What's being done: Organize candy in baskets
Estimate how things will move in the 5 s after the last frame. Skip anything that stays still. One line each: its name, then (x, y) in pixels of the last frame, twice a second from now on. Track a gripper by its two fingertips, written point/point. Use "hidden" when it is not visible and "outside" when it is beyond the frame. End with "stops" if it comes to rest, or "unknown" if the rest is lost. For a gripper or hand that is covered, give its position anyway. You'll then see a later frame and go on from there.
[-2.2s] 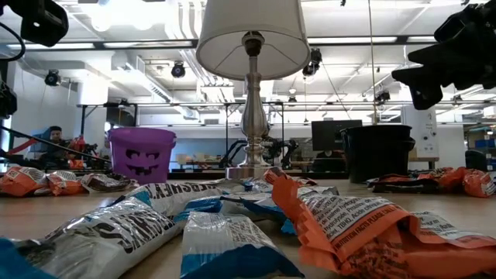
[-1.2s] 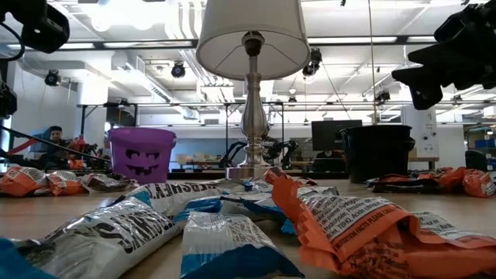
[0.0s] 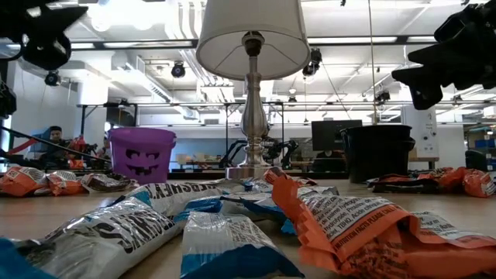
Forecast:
robot's left gripper: (87, 8)/outside (92, 6)/outside (98, 23)/(95, 12) (99, 25)/(95, 13) (99, 26)/(96, 14) (99, 26)/(96, 14) (100, 34)/(98, 23) (101, 14)/(98, 0) outside outside (102, 10)/outside
robot's right gripper: (407, 79)/(393, 92) (407, 79)/(393, 92) (406, 73)/(392, 85) (405, 67)/(391, 81) (403, 65)/(390, 79) (394, 41)/(383, 55) (377, 35)/(372, 51) (342, 18)/(344, 34) (308, 1)/(313, 17) outside outside/(332, 3)

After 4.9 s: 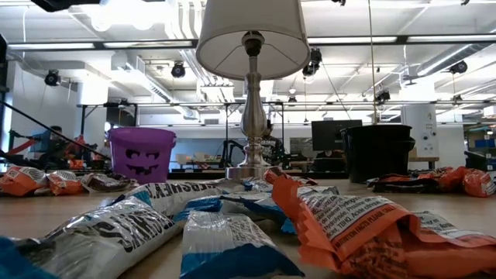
white and blue candy bar: (217, 187) (217, 187) (217, 187) (217, 187) (217, 187) (217, 187) (217, 187) (216, 186) (182, 145) (125, 78) (91, 38)
robot's left gripper: (100, 1)/outside (140, 30)/(130, 16) (187, 43)/(179, 31) (193, 108)/(185, 100) (200, 148)/(197, 142) (207, 169)/(207, 166) (213, 190)/(213, 190) (213, 190)/(213, 190) (203, 165)/(203, 165) (159, 65)/(159, 65) (11, 0)/(11, 0)
robot's right gripper: outside/(331, 3) outside/(336, 5) (359, 5)/(365, 17) outside/(371, 9) outside/(372, 7) outside/(373, 7) stops

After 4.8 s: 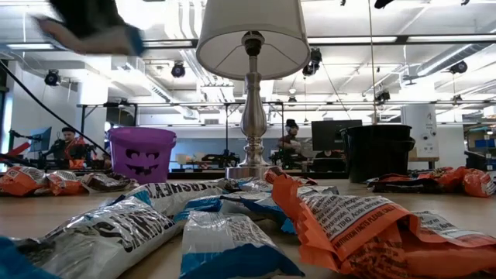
orange candy packet: (476, 182) (476, 182) (476, 182) (476, 182) (476, 182) (476, 182) (476, 182) (476, 182) (476, 182) (476, 182) (470, 167)
robot's left gripper: (81, 41)/(81, 41) outside outside outside (14, 28)/outside outside (75, 3)/outside (86, 7)/outside (86, 0)/outside outside (80, 1)/outside
robot's right gripper: outside/(375, 8) outside/(375, 8) outside/(377, 9) outside/(380, 8) (404, 29)/(411, 40) (449, 99)/(466, 99) (431, 124)/(458, 129) (467, 133)/outside (469, 173)/outside (479, 201)/outside (479, 182)/(482, 182)

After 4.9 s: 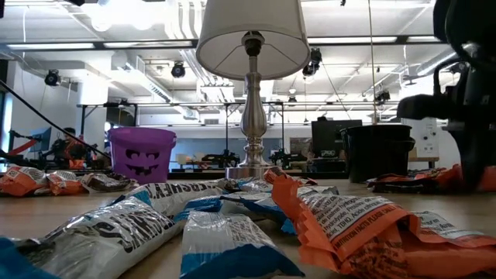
orange candy packet: (475, 179) (451, 120) (415, 86) (394, 69) (384, 83) (377, 96) hidden hidden hidden hidden hidden
robot's left gripper: (81, 1)/outside outside (76, 5)/outside outside (91, 15)/(89, 6) (95, 12)/(95, 4) (95, 13)/(94, 3) (96, 16)/(96, 7) (111, 4)/outside (149, 20)/(153, 8) (180, 66)/(188, 52)
robot's right gripper: (484, 190)/(486, 190) (445, 127)/(447, 128) (410, 95)/(412, 95) (388, 77)/(389, 78) (379, 91)/(380, 91) (371, 106)/(372, 106) (359, 101)/(366, 103) (357, 78)/(366, 82) (364, 65)/(373, 68) (367, 66)/(376, 69) (377, 62)/(385, 65)

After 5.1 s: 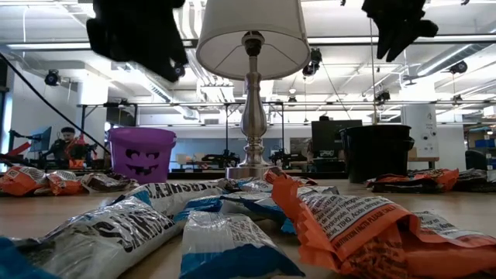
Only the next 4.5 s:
white Hershey's candy bar: (175, 199) (175, 199) (175, 199) (175, 199) (176, 200) (177, 202) (178, 204) (164, 172) (151, 112) hidden
robot's left gripper: (176, 84)/(184, 71) (188, 145)/(198, 131) (178, 179)/(187, 168) (180, 180)/(189, 169) (180, 203)/(189, 194) (194, 213)/(205, 204) (202, 211)/(203, 211) (197, 172)/(197, 172) (156, 50)/(156, 50) outside
robot's right gripper: (380, 58)/(387, 61) (375, 42)/(382, 45) (378, 43)/(384, 46) stops

